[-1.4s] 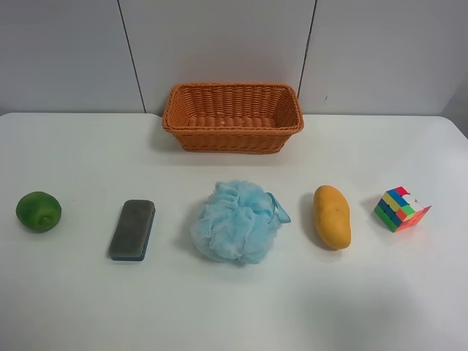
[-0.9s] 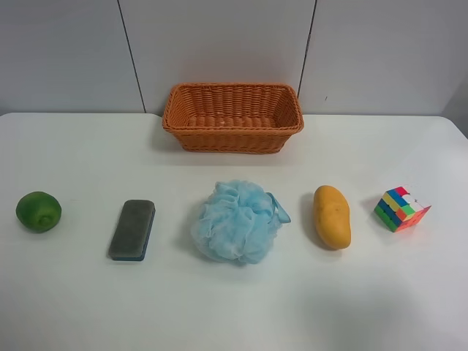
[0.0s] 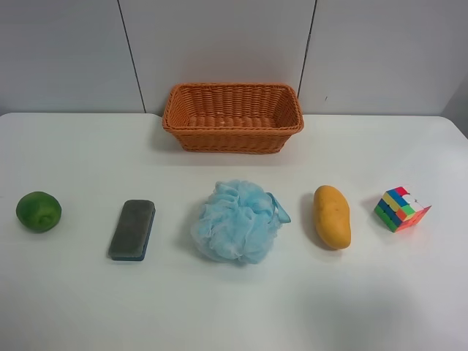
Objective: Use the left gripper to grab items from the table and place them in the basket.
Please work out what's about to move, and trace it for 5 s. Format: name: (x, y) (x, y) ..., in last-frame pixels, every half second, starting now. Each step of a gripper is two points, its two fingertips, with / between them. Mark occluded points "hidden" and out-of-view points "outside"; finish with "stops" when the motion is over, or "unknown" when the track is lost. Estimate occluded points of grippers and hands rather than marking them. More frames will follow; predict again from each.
gray and blue board eraser: (132, 230) (132, 230) (132, 230) (132, 230) (132, 230) (132, 230) (138, 229) (141, 187) (146, 130) (188, 87) (217, 85)
black robot gripper: outside outside (13, 162)/(94, 159) (73, 201)/(142, 197) (104, 229)/(166, 225) (111, 237)/(166, 235) (119, 239)/(160, 237) (121, 197)/(160, 195) (124, 140)/(165, 139) (169, 92)/(204, 94) (200, 87)/(231, 89)

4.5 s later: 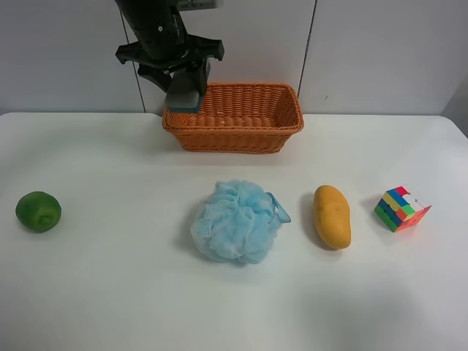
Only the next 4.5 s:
gray and blue board eraser: (187, 87) (216, 85) (217, 101) (218, 116) (219, 122) stops
black robot gripper: (167, 92)/(203, 94) (200, 86)/(230, 89) (197, 91)/(234, 94) (194, 96)/(238, 100) (149, 84)/(204, 92) (75, 88)/(142, 98) (0, 172)/(72, 167) outside outside outside

